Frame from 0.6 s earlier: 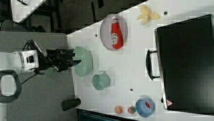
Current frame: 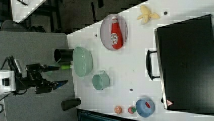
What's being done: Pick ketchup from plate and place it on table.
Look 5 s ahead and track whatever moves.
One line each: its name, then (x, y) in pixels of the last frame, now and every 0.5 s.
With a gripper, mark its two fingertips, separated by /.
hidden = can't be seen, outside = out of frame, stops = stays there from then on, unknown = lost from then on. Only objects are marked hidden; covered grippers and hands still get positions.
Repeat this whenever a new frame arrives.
red ketchup bottle: (116, 34) (116, 34) (116, 34) (116, 34) (116, 34) (117, 34) (110, 33) (101, 31) (92, 30) (94, 40) (101, 55)
robot gripper: (68, 81)/(60, 68) (84, 69)/(78, 61) (100, 56)/(96, 54) (110, 48)/(106, 47) (118, 41)/(114, 40) (123, 41)/(119, 40) (118, 40)/(113, 40) (109, 39)/(105, 39) (100, 38)/(96, 38) (101, 50)/(97, 49) (107, 65)/(103, 64)

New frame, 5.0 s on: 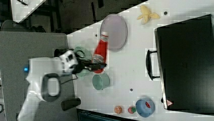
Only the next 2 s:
red ketchup bottle: (100, 55) (112, 59) (124, 64) (131, 66) (131, 66)
robot gripper: (106, 65)/(102, 64) (113, 67)/(107, 64) (120, 69)/(111, 64) (114, 69)/(103, 62) (90, 66)/(81, 57)

